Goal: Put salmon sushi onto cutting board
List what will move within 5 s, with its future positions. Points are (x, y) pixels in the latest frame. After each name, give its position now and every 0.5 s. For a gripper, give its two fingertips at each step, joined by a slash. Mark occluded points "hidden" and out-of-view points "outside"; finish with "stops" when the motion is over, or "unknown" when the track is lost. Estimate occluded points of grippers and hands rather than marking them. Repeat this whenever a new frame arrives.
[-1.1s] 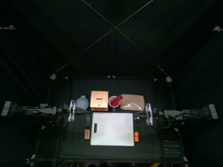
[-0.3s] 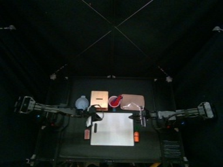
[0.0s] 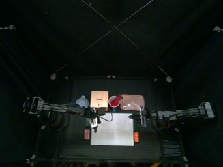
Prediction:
salmon sushi: (87, 134) (87, 134) (87, 134) (87, 134) (87, 134) (87, 134) (89, 130) (102, 126) (111, 127) (114, 128) (114, 127)
robot's left gripper: (102, 122)/(102, 122) (95, 124)/(95, 124) (81, 126)/(88, 129) (82, 133)/(90, 135) (82, 135)/(89, 136) (82, 134)/(88, 136) (86, 129)/(92, 132) (102, 126)/(108, 127) (110, 128)/(116, 130) (113, 129)/(119, 130) (112, 127)/(119, 128)

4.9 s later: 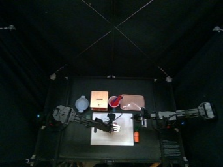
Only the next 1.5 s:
robot's left gripper: (112, 127)/(119, 129) (113, 126)/(119, 128) (108, 121)/(114, 126) (100, 117)/(101, 125)

